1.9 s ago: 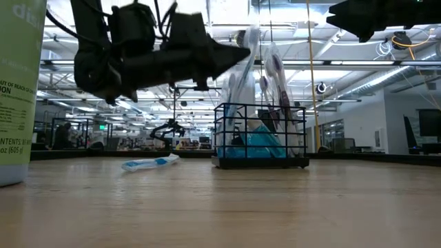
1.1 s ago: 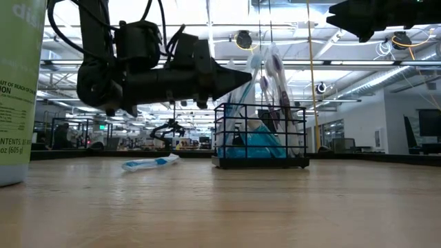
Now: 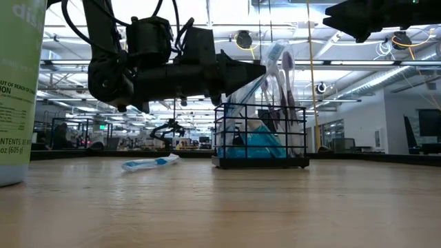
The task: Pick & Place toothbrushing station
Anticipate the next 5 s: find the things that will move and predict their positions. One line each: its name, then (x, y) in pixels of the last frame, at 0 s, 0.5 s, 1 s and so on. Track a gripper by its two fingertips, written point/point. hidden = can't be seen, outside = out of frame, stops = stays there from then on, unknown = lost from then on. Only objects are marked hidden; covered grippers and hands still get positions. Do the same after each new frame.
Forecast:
wrapped light blue toothbrush: (251, 89) (249, 91) (249, 90) (249, 91) (249, 91) (248, 85) (244, 74) (234, 72) (229, 73) (232, 82) (233, 99)
robot's left gripper: (265, 71)/(266, 70) (263, 75)/(266, 69) (261, 79)/(265, 68) (275, 83)/(279, 72) (273, 72)/(278, 64) (267, 76)/(268, 74) (267, 53)/(267, 52) (243, 53)/(243, 52) (240, 51)/(240, 51) (245, 64)/(246, 63) (246, 84)/(247, 84)

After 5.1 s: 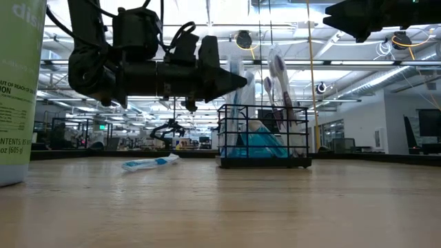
wrapped blue and white toothbrush: (151, 163) (151, 163) (151, 163) (151, 163) (151, 163) (151, 163) (151, 163) (147, 162) (153, 134) (183, 67) (209, 42)
robot's left gripper: (246, 84)/(247, 84) (243, 90)/(248, 83) (241, 85)/(252, 75) (234, 45)/(244, 34) (174, 94)/(187, 88) (170, 143)/(187, 139) (165, 166)/(183, 166) (166, 168)/(172, 169) (171, 156)/(171, 156) (209, 54)/(209, 54) (240, 12)/(240, 11)

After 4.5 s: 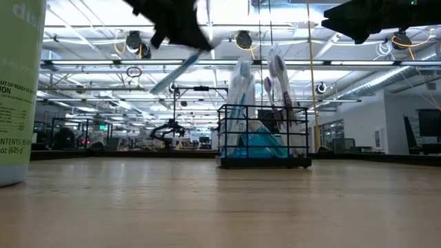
wrapped blue and white toothbrush: (183, 67) (209, 42) (234, 18) (234, 15) (211, 35) (190, 35) (221, 47) (234, 70) (239, 96) stops
robot's left gripper: (209, 54)/(209, 54) (240, 12)/(240, 11) (261, 1)/(262, 0) outside (212, 19)/(212, 18) (190, 16)/(190, 16) (229, 10)/(229, 9) (240, 43)/(240, 43) (249, 74)/(249, 74) (250, 84)/(250, 83) (250, 84)/(252, 82)

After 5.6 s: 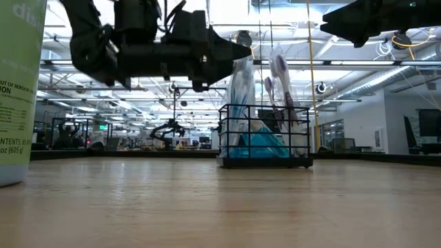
robot's left gripper: (246, 64)/(251, 51) (205, 34)/(206, 19) (127, 58)/(121, 48) (116, 66)/(111, 55) (108, 71)/(102, 62) (108, 73)/(102, 63) (108, 75)/(101, 66) stops
robot's right gripper: (322, 26)/(320, 34) (322, 27)/(320, 35) (322, 27)/(320, 35) (322, 26)/(320, 34) (332, 40)/(329, 47) (334, 52)/(330, 60) (339, 62)/(331, 70) (341, 81)/(333, 89) stops

